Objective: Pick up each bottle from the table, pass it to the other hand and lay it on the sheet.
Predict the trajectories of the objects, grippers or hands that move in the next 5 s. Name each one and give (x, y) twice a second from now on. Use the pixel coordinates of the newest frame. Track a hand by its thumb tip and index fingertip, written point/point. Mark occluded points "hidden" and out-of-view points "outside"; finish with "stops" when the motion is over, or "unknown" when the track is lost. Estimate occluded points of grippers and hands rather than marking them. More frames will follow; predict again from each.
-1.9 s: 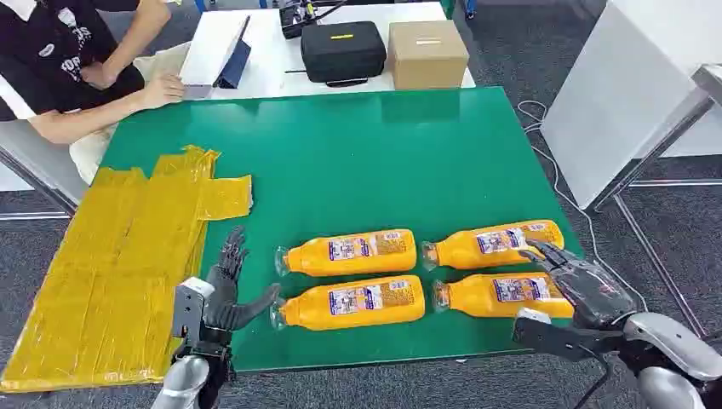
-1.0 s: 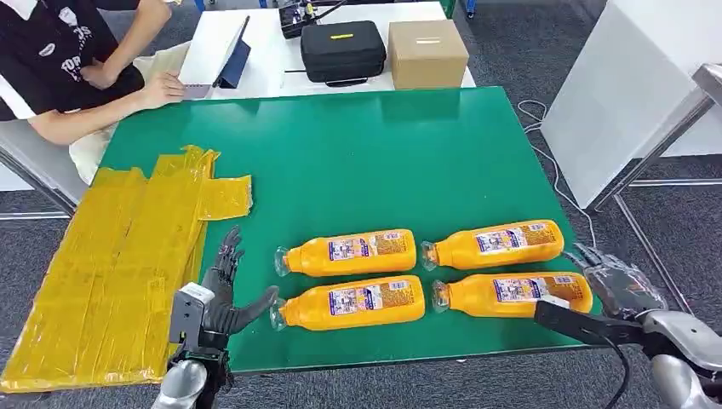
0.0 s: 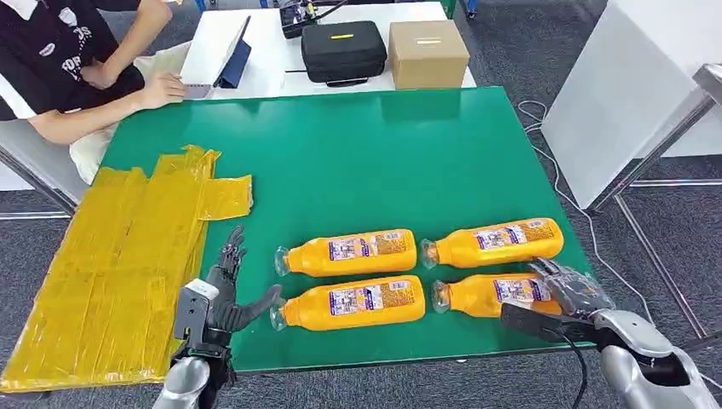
orange detergent bottle: (516, 295) (512, 293) (508, 291) (501, 289) (479, 280) (452, 240) (405, 223) (360, 197) (342, 198) (339, 206) (339, 208)
orange detergent bottle: (351, 304) (351, 304) (351, 304) (348, 304) (335, 305) stops
left robot hand: (281, 287)/(241, 227) (281, 288)/(241, 229) (280, 289)/(241, 230) (280, 290)/(242, 233) (281, 296)/(244, 240) (283, 301)/(247, 245) (309, 284)/(275, 215) (329, 230)/(306, 156) (347, 233)/(319, 162) (362, 235)/(319, 176) (363, 233)/(320, 177)
right robot hand: (536, 317)/(530, 264) (530, 316)/(527, 266) (524, 315)/(525, 267) (515, 314)/(518, 268) (492, 307)/(498, 261) (460, 280)/(483, 232) (403, 263)/(429, 212) (351, 242)/(386, 193) (334, 251)/(365, 202) (322, 259)/(363, 216) (317, 259)/(362, 219)

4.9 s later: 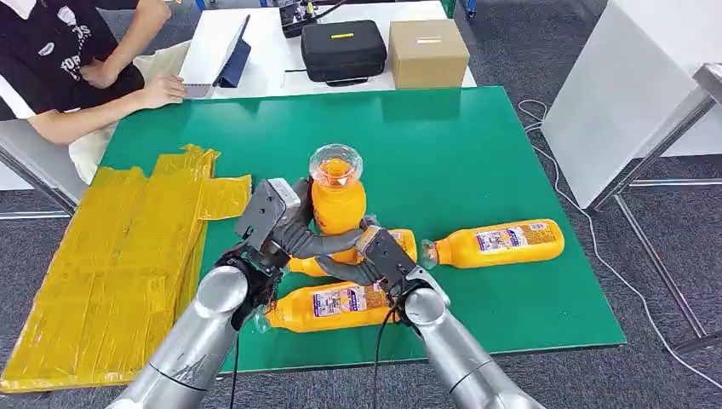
orange detergent bottle: (340, 208) (339, 210) (335, 211) (312, 218) (233, 227) (169, 225) (167, 217) (195, 227) (167, 238) (147, 249) (142, 260)
left robot hand: (363, 233)/(320, 176) (361, 233)/(320, 178) (358, 232)/(319, 180) (337, 235)/(297, 185) (263, 240)/(212, 201) (208, 239)/(169, 196) (210, 237)/(207, 181) (229, 249)/(241, 201) (206, 255)/(212, 206) (190, 258)/(185, 209) (187, 268)/(180, 221)
right robot hand: (317, 259)/(362, 219) (316, 261)/(361, 220) (314, 263)/(358, 221) (304, 271)/(334, 218) (331, 266)/(361, 195) (375, 264)/(415, 185) (409, 269)/(459, 194) (412, 267)/(461, 193) (412, 272)/(461, 200) (410, 273)/(457, 201) (404, 273)/(448, 200)

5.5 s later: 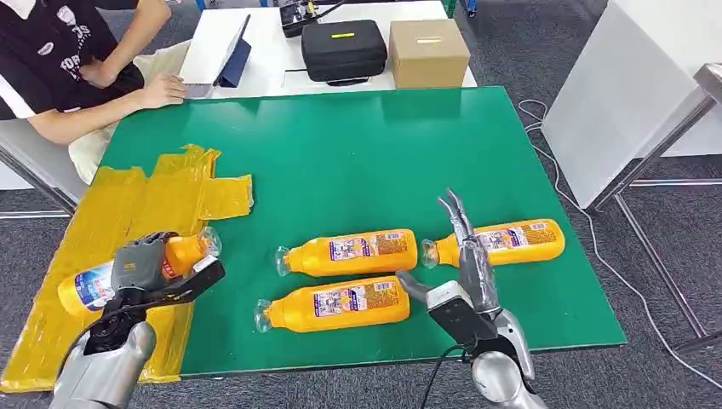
orange detergent bottle: (137, 272) (151, 262) (155, 265) stops
left robot hand: (184, 279)/(175, 234) (195, 275)/(184, 221) (206, 270)/(192, 217) (210, 261)/(186, 193) (213, 252)/(178, 164) (225, 264)/(193, 183) (237, 277)/(209, 202) (239, 278)/(212, 205) (242, 279)/(216, 208) (241, 273)/(216, 206) (242, 269)/(216, 204)
right robot hand: (398, 273)/(439, 199) (396, 273)/(436, 196) (395, 272)/(435, 195) (402, 273)/(442, 197) (411, 273)/(451, 199) (458, 251)/(479, 184) (505, 229)/(508, 168) (520, 228)/(516, 168) (534, 227)/(524, 168) (540, 245)/(524, 188) (539, 261)/(521, 204)

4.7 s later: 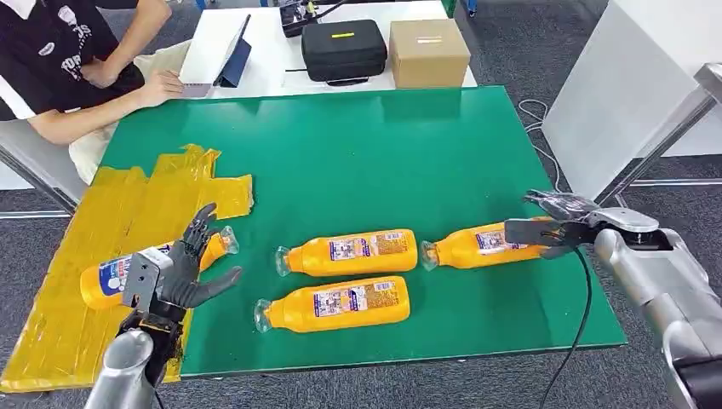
orange detergent bottle: (494, 244) (491, 240) (487, 246) (486, 247) (484, 248) (485, 238) (470, 218) (444, 197) (414, 185) (371, 208) (327, 230)
left robot hand: (240, 270)/(215, 204) (243, 268)/(217, 204) (246, 268)/(220, 207) (247, 268)/(221, 207) (247, 271)/(221, 211) (246, 275)/(219, 216) (249, 275)/(223, 214) (255, 271)/(231, 207) (267, 268)/(243, 201) (298, 268)/(271, 201) (329, 269)/(300, 201)
right robot hand: (541, 254)/(523, 198) (537, 266)/(520, 209) (521, 266)/(511, 212) (516, 269)/(507, 215) (514, 271)/(513, 222) (513, 263)/(522, 219) (493, 249)/(508, 202) (458, 234)/(480, 182) (421, 228)/(448, 170) (374, 252)/(401, 198) (326, 277)/(354, 225)

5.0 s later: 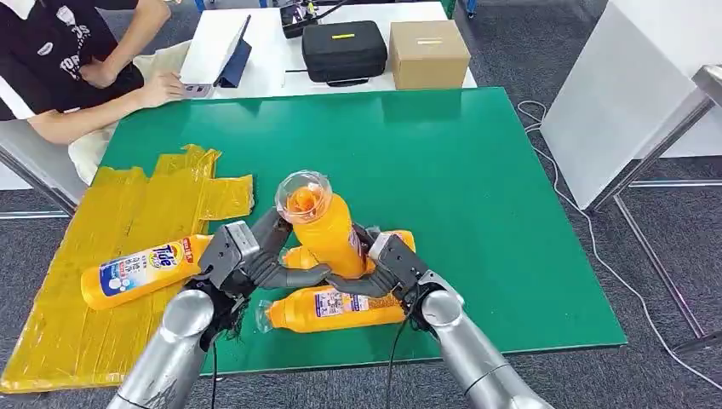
orange detergent bottle: (327, 230) (325, 232) (328, 234) (328, 229) (327, 223) (323, 220) (288, 210) (207, 195) (147, 203) (147, 223) (131, 228)
left robot hand: (329, 269)/(300, 201) (337, 274)/(333, 180) (343, 275)/(337, 180) (342, 266)/(325, 197) (340, 252)/(310, 200) (336, 247)/(300, 198) (305, 233)/(262, 184) (236, 217)/(203, 167) (185, 225)/(177, 172) (180, 241)/(184, 194) (165, 243)/(168, 199)
right robot hand: (326, 277)/(354, 225) (329, 283)/(352, 226) (330, 283)/(356, 225) (325, 281)/(357, 228) (317, 276)/(355, 229) (313, 278)/(349, 224) (320, 276)/(345, 204) (347, 262)/(369, 182) (369, 254)/(400, 175) (371, 250)/(403, 171) (361, 241)/(391, 159)
human hand on the left: (175, 76)/(185, 87) (178, 79)/(189, 90) (177, 78)/(188, 89) (177, 78)/(186, 89) (178, 80)/(188, 90) (177, 78)/(187, 89) (178, 77)/(188, 89) (178, 75)/(191, 85) (181, 76)/(199, 84) (184, 73)/(209, 84) (184, 78)/(205, 85)
human hand on the right: (90, 64)/(81, 72) (90, 64)/(81, 72) (90, 64)/(81, 72) (90, 64)/(81, 72) (90, 64)/(81, 72) (90, 64)/(81, 72) (91, 64)/(82, 72) (92, 63)/(83, 71) (97, 64)/(88, 71) (104, 64)/(95, 72) (108, 67)/(100, 75)

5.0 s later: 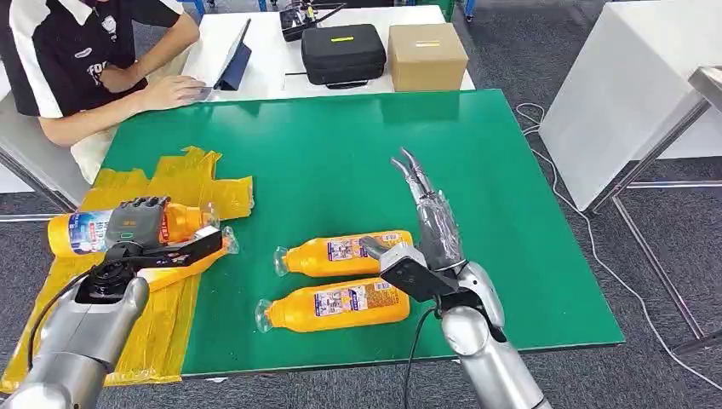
orange detergent bottle: (156, 269) (156, 269) (156, 269) (156, 269) (156, 269) (156, 269) (160, 255) (176, 193) (191, 131) stops
orange detergent bottle: (131, 228) (155, 224) (155, 223) (155, 223) (155, 223) (155, 223) (160, 215) (173, 165) (183, 110) stops
orange detergent bottle: (349, 253) (349, 253) (349, 253) (349, 253) (349, 253) (349, 253) (349, 253) (349, 253) (349, 252) (350, 250) (352, 233)
left robot hand: (165, 243)/(168, 199) (173, 245)/(168, 191) (198, 246)/(181, 180) (224, 246)/(195, 169) (227, 256)/(198, 171) (227, 259)/(198, 172) (229, 260)/(201, 173) (231, 262)/(203, 176) (235, 265)/(207, 180) (240, 269)/(215, 182) (244, 269)/(220, 181)
right robot hand: (361, 241)/(391, 159) (360, 241)/(387, 160) (370, 249)/(382, 174) (379, 257)/(377, 187) (372, 260)/(358, 193) (365, 269)/(349, 203) (368, 280)/(353, 212) (374, 284)/(362, 217) (377, 282)/(369, 224) (378, 277)/(375, 226) (383, 265)/(384, 214)
human hand on the left: (184, 78)/(205, 85) (180, 80)/(197, 89) (183, 80)/(203, 88) (186, 79)/(209, 87) (184, 78)/(205, 85) (163, 150)/(163, 166) (177, 193)/(164, 218) (194, 155)/(177, 183) (197, 103)/(187, 122) (176, 79)/(181, 92) (168, 73)/(180, 83)

